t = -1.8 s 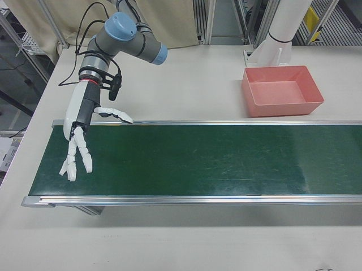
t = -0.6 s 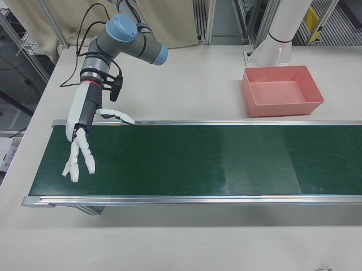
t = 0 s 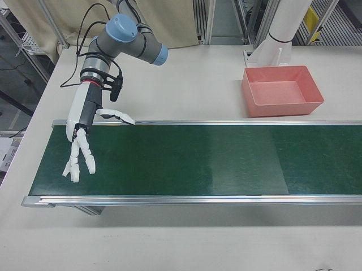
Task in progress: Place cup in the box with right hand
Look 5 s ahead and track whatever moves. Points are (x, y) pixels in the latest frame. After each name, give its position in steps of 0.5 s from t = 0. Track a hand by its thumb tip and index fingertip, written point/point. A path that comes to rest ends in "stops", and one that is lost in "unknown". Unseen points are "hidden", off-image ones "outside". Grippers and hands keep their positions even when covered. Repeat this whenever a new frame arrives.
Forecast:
blue plastic cup: hidden hidden hidden hidden hidden hidden hidden (341, 150) (315, 150) (289, 150) (264, 150)
white five-fingered robot hand: (134, 123)/(93, 172) (134, 120)/(101, 174) (134, 118)/(109, 177) (143, 123)/(122, 179) (160, 135)/(141, 182) (172, 140)/(154, 182) (177, 137)/(159, 180) (181, 134)/(165, 179) (184, 133)/(169, 178) (187, 131)/(173, 178) (189, 131)/(176, 178)

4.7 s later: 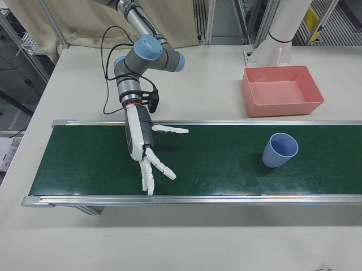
blue plastic cup: (280, 150) (256, 150) (233, 150) (212, 148) (200, 141) (188, 134) (217, 102) (265, 67) (293, 51) (295, 51) (294, 56)
white five-fingered robot hand: (188, 131)/(175, 178) (190, 131)/(177, 178) (192, 131)/(180, 178) (193, 129)/(184, 175) (194, 124)/(191, 163) (195, 120)/(199, 152) (221, 87)/(236, 120) (264, 54)/(284, 81) (291, 39)/(313, 63) (295, 39)/(320, 65) (298, 39)/(325, 67)

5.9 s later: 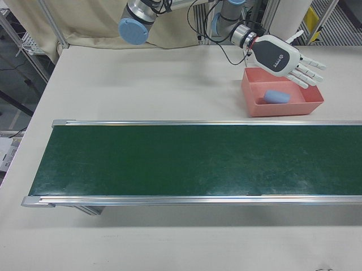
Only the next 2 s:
blue plastic cup: (277, 97) (285, 101) stops
white five-fingered robot hand: (303, 32)/(325, 68) (301, 34)/(322, 71) (276, 68)/(285, 103) (219, 90)/(199, 135) (167, 108)/(123, 163)

